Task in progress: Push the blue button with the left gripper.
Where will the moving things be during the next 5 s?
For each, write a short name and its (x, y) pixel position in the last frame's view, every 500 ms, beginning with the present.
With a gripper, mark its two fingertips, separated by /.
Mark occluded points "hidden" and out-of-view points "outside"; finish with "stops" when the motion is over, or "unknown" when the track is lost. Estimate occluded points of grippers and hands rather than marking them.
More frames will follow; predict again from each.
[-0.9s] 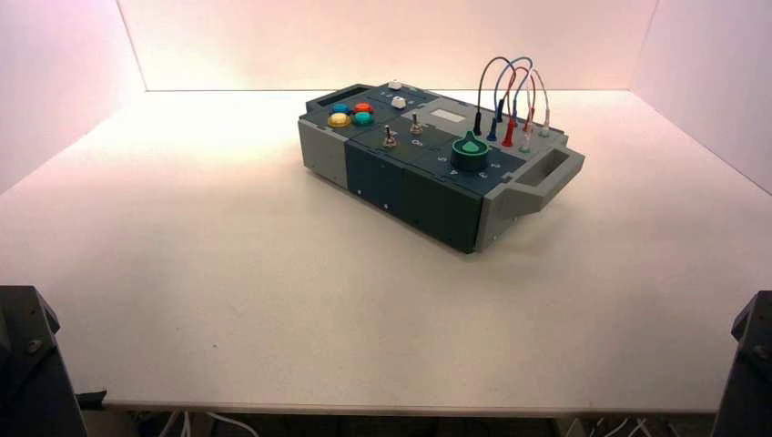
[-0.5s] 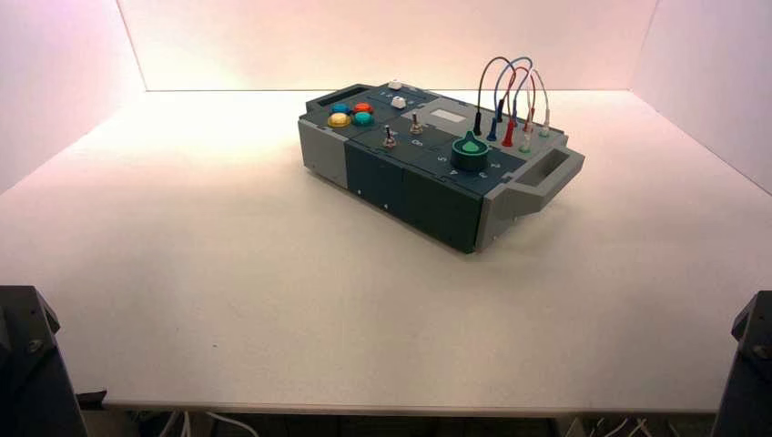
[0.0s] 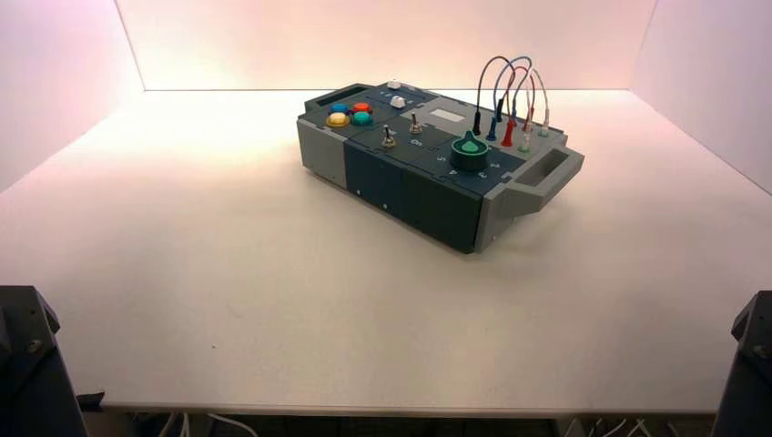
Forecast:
robot's left gripper: outside outside outside outside (309, 32)/(309, 32) (323, 60)/(323, 60) (328, 67)/(328, 67) (339, 82)/(339, 82) (339, 93)/(339, 93) (340, 98)/(340, 98) (335, 63)/(335, 63)
robot's right gripper: outside outside outside outside outside outside (580, 2)/(581, 2) stops

